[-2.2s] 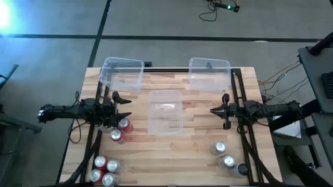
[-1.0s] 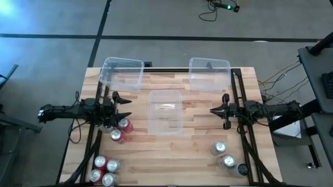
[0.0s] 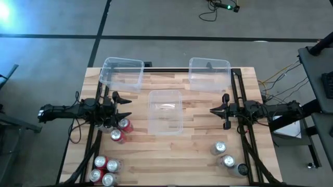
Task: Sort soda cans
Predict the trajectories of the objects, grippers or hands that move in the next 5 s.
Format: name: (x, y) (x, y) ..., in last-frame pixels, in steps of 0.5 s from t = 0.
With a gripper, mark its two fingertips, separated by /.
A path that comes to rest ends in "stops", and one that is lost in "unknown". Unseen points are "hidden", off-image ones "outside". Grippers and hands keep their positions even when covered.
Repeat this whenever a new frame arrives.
robot's left gripper: (132, 103)/(132, 113) (131, 99)/(129, 106) (125, 100)/(119, 109) (125, 89)/(125, 98) (117, 76)/(124, 83) (110, 89)/(119, 94) (109, 102)/(119, 106) (104, 109)/(117, 113) (102, 111)/(114, 116) (106, 113)/(116, 117) (107, 114)/(115, 118)

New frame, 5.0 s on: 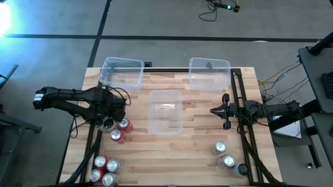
small bottle with black cap: (111, 115) hidden hidden hidden (123, 65) (126, 70) (127, 75) (124, 77) (122, 88) (123, 103) hidden
robot's left gripper: (107, 114)/(115, 118) (108, 106)/(116, 110) (108, 75)/(116, 77) (108, 66)/(116, 67) (116, 63)/(124, 64) (121, 69)/(129, 70) (120, 68)/(128, 69) (109, 66)/(117, 69) (112, 88)/(118, 93) (114, 102)/(120, 107) (117, 105)/(121, 111)

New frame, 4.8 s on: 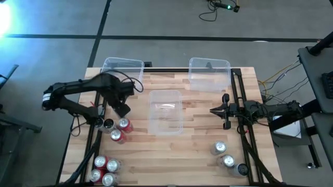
robot's left gripper: (116, 105)/(120, 111) (118, 104)/(123, 110) (114, 107)/(119, 113) (113, 107)/(119, 114) (115, 104)/(121, 112) (120, 91)/(126, 99) (124, 74)/(132, 78) (135, 76)/(141, 79) (139, 77)/(142, 79) (135, 82)/(136, 83) (130, 86)/(130, 87)
robot's right gripper: (209, 112)/(209, 111) (209, 112)/(209, 111) (210, 111)/(209, 111) (210, 108)/(210, 106) (205, 107)/(206, 99) (183, 113)/(184, 102) (174, 123)/(173, 112) (177, 129)/(176, 117) (179, 130)/(177, 119) (179, 130)/(178, 118) (178, 126)/(178, 114)

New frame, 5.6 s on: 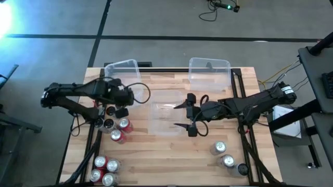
clear plastic bin: (125, 83) (129, 85) (133, 87) (137, 88) stops
clear plastic bin: (165, 112) (165, 112) (165, 112) (165, 112) (166, 112) (166, 112) (167, 111) (170, 99) (171, 90) stops
robot's left gripper: (127, 99)/(127, 100) (132, 102)/(132, 102) (132, 102)/(132, 102) (132, 105)/(132, 105) (132, 103)/(132, 107) (133, 103)/(133, 108) (133, 101)/(133, 106) (135, 94)/(136, 99) (133, 92)/(134, 97) (139, 92)/(140, 98) (138, 93)/(139, 98)
robot's right gripper: (173, 121)/(174, 107) (163, 124)/(165, 110) (155, 134)/(156, 120) (156, 139)/(158, 125) (160, 138)/(162, 125) (165, 136)/(166, 128) (169, 130)/(169, 129) (171, 117)/(171, 116) (173, 109)/(173, 108) (173, 110)/(173, 108) (173, 109)/(173, 104)

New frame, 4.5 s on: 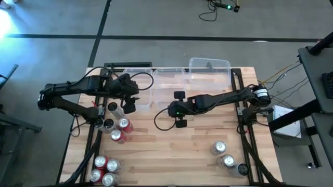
robot's left gripper: (139, 92)/(140, 98) (138, 93)/(139, 98) (137, 92)/(139, 97) (138, 94)/(139, 99) (137, 94)/(139, 99) (138, 94)/(139, 99) (138, 94)/(139, 99) (137, 94)/(139, 99) (139, 95)/(140, 100) (146, 101)/(147, 105) (151, 102)/(151, 107)
robot's right gripper: (173, 110)/(173, 108) (173, 109)/(173, 104) (174, 109)/(174, 105) (174, 108)/(174, 106) (177, 108)/(177, 106) (177, 107)/(177, 105) (176, 107)/(176, 105) (176, 107)/(176, 104) (182, 94)/(184, 88) (204, 85)/(207, 78) (205, 86)/(206, 81)

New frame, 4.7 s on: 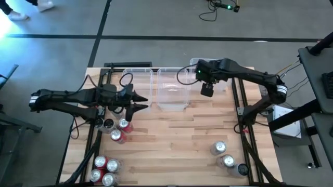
clear plastic bin: (210, 74) (210, 74) (218, 82) (219, 88) (212, 90) (211, 89) (211, 89) stops
robot's left gripper: (148, 101)/(149, 106) (152, 103)/(152, 108) (152, 105)/(152, 110) (149, 106)/(149, 112) (148, 108)/(148, 113) (148, 108)/(148, 113) (149, 108)/(149, 113) (149, 107)/(149, 112) (149, 105)/(149, 110) stops
robot's right gripper: (205, 85)/(207, 79) (206, 85)/(208, 82) (210, 87)/(210, 86) (204, 86)/(205, 86) (195, 85)/(197, 85) (194, 83)/(198, 83) (193, 84)/(197, 83) (193, 83)/(196, 83) (193, 76)/(197, 75) (212, 67)/(214, 66) (205, 83)/(205, 83)

